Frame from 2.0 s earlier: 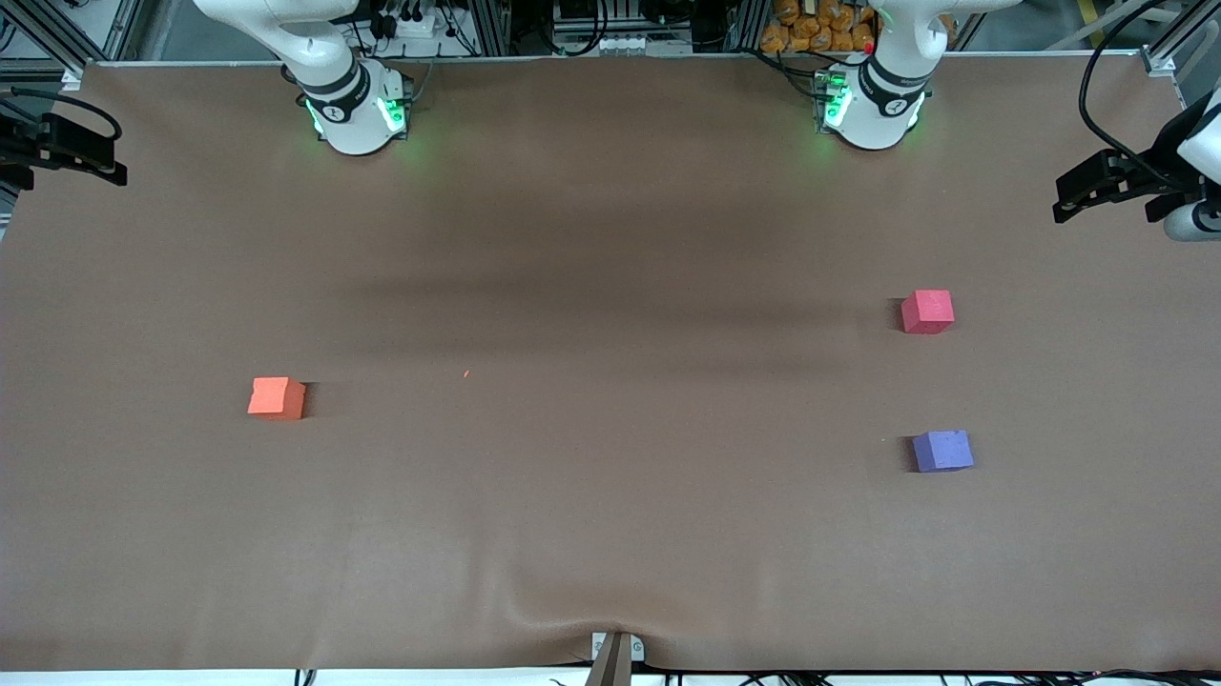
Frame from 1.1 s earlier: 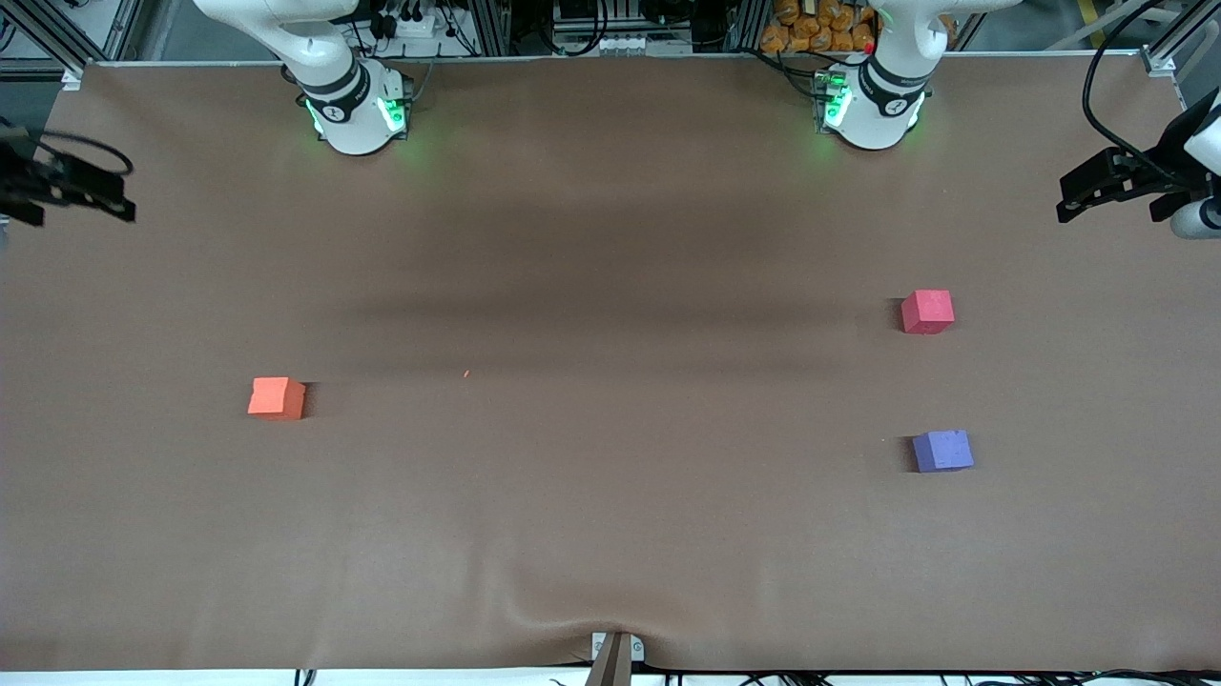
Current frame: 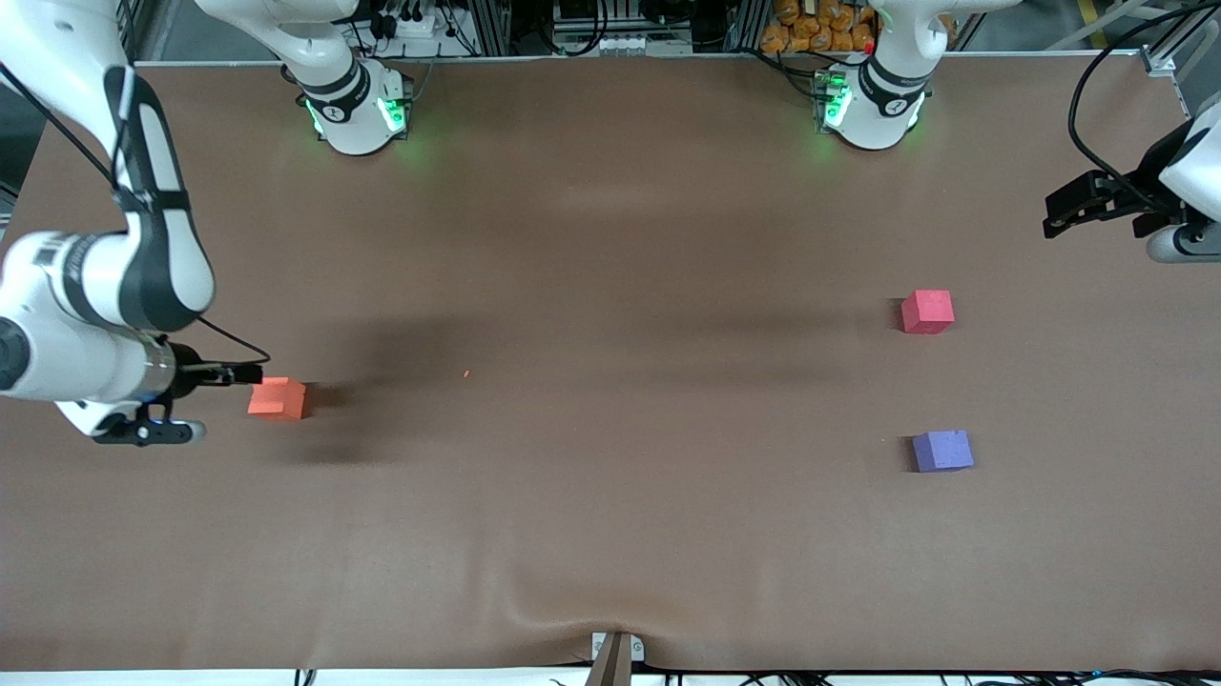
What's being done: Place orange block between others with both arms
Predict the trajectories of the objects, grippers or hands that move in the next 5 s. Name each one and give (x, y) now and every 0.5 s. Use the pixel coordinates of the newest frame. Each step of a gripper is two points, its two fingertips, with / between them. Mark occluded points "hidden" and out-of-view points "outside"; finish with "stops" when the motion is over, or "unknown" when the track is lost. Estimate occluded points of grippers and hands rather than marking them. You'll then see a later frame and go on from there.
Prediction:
orange block: (277, 398) (277, 398) (277, 398) (283, 398) (352, 398) (505, 346) (591, 316) (624, 311) stops
robot's right gripper: (197, 377)/(254, 377) (232, 396)/(284, 396) (243, 400)/(293, 399) (257, 400)/(292, 398) (322, 404)/(351, 402) (493, 343)/(521, 341) (578, 311)/(604, 307) (611, 307)/(638, 305) (606, 317)/(654, 312) (519, 303)/(578, 297) (371, 245)/(445, 243)

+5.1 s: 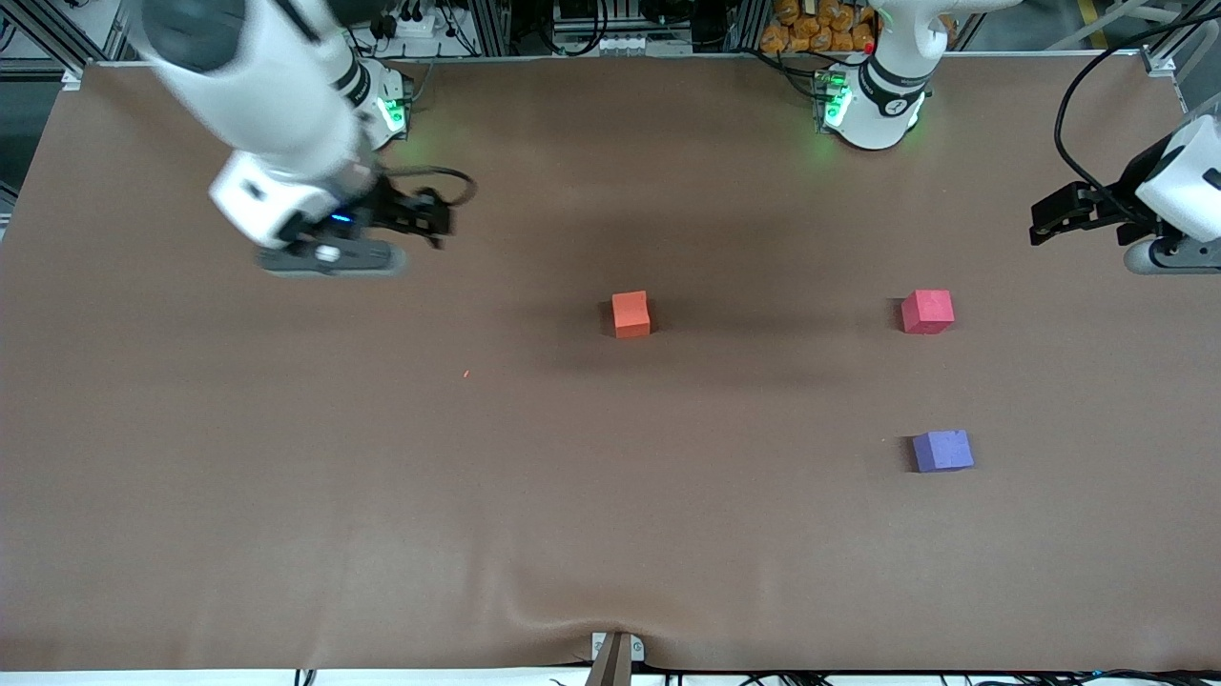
orange block: (632, 314) (632, 314) (632, 314) (632, 314) (632, 314) (632, 315) (636, 318) (679, 336) (833, 367) (934, 378) (943, 380)
robot's left gripper: (1034, 239)/(1114, 238) (942, 280)/(1013, 284) (756, 304)/(819, 298) (644, 308)/(700, 301) (604, 314)/(654, 306) (608, 317)/(656, 308) (607, 313)/(641, 306) (653, 341)/(679, 333) (831, 368)/(863, 362) (923, 377)/(953, 376) (938, 373)/(966, 375)
robot's right gripper: (355, 241)/(430, 239) (175, 222)/(256, 218) (57, 202)/(138, 198) (30, 202)/(116, 198) (31, 202)/(117, 198) (33, 204)/(118, 201) (43, 235)/(126, 231) (44, 235)/(127, 231) (43, 237)/(126, 233) (36, 244)/(120, 241) (35, 246)/(119, 242)

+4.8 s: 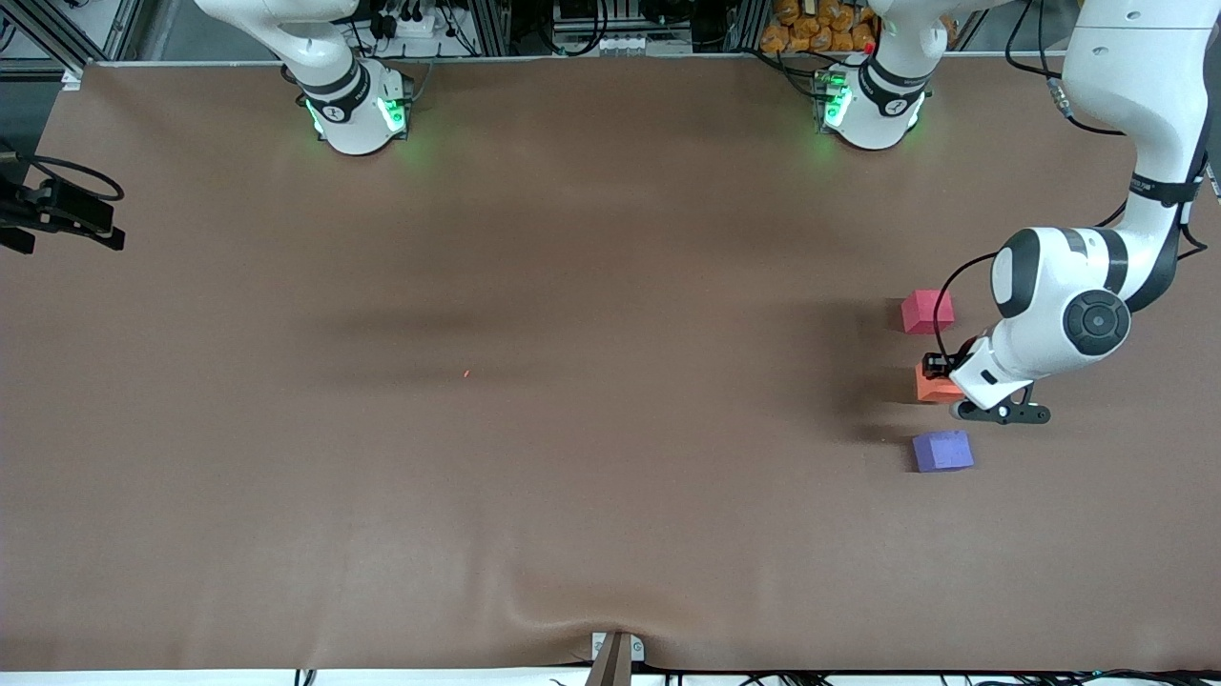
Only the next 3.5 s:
robot's left gripper: (931, 375)/(959, 376) (940, 373)/(968, 375) (924, 371)/(951, 374) (919, 372)/(947, 375) (923, 384)/(976, 388) (985, 383)/(1056, 387) (1018, 350)/(1103, 356) (1015, 306)/(1102, 309)

